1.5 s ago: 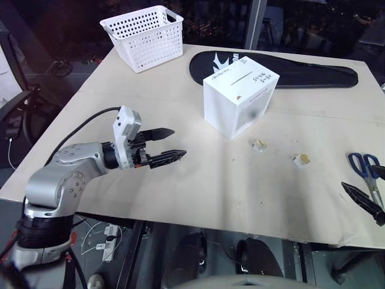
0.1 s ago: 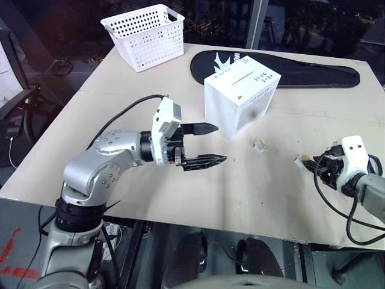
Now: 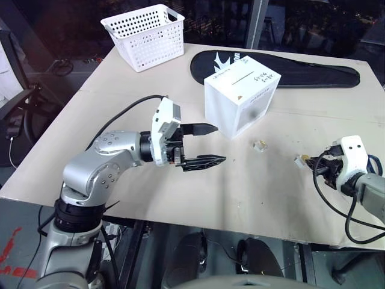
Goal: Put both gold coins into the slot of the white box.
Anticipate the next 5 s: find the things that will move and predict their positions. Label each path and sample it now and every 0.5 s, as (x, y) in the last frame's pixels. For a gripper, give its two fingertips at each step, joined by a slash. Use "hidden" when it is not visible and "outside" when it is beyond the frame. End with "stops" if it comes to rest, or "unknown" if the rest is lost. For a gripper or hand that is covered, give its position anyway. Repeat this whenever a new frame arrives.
gold coin: (304, 158) (304, 158) (304, 158) (293, 150) (265, 137) (242, 125) (240, 118) (238, 111) (239, 90) (244, 76) (250, 73)
left gripper: (226, 158)/(218, 129) (226, 158)/(218, 129) (226, 159)/(217, 130) (230, 151)/(222, 126) (235, 137)/(232, 122) (240, 126)/(239, 119) (239, 121)/(236, 114) (237, 116)/(233, 110) (239, 93)/(236, 90) (245, 78)/(243, 75) (250, 75)/(248, 72)
right gripper: (305, 161)/(310, 158) (304, 160)/(309, 157) (303, 159)/(307, 157) (294, 152)/(297, 149) (267, 139)/(270, 136) (246, 128)/(248, 124) (242, 131)/(247, 121) (238, 134)/(245, 119) (257, 127)/(279, 102) (279, 115)/(310, 87) (283, 111)/(318, 82)

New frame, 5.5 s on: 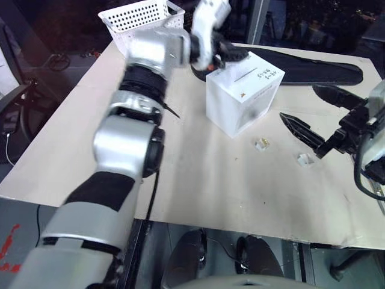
gold coin: (264, 143) (264, 143) (264, 143) (265, 139) (266, 134) (266, 129) (245, 121) (245, 120) (245, 120) (242, 119) (241, 119)
left gripper: (249, 54)/(237, 48) (218, 138)/(211, 108) (221, 154)/(214, 122) (222, 152)/(214, 121) (223, 149)/(215, 119) (225, 145)/(216, 117) (236, 118)/(234, 109) (239, 114)/(237, 110) (239, 116)/(237, 111) (240, 119)/(238, 114) (240, 119)/(237, 114)
right gripper: (279, 113)/(312, 86) (268, 138)/(287, 131) (261, 140)/(270, 135) (262, 137)/(267, 134) (263, 133)/(267, 130) (265, 130)/(268, 127) (244, 123)/(248, 119) (245, 122)/(248, 118) (244, 121)/(248, 117) (242, 121)/(245, 117) (240, 121)/(244, 116)

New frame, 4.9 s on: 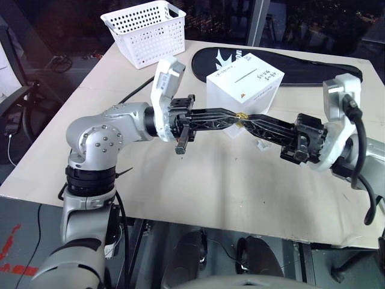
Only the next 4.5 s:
gold coin: (241, 120) (240, 118) (237, 103) (237, 74) (245, 70) (252, 68) (253, 70) (251, 73) hidden hidden
left gripper: (240, 119)/(238, 114) (239, 117)/(236, 113) (235, 103)/(232, 100) (237, 73)/(235, 71) (247, 68)/(244, 66) (254, 66)/(251, 64) (255, 68)/(253, 66) (253, 71)/(251, 69) (257, 71)/(250, 66) (263, 64)/(248, 55)
right gripper: (241, 121)/(245, 117) (239, 119)/(243, 115) (242, 135)/(258, 113) (267, 132)/(291, 107) (290, 124)/(322, 99) (307, 117)/(340, 97) (311, 115)/(344, 98) (310, 117)/(342, 99) (307, 118)/(339, 100) (305, 118)/(337, 100)

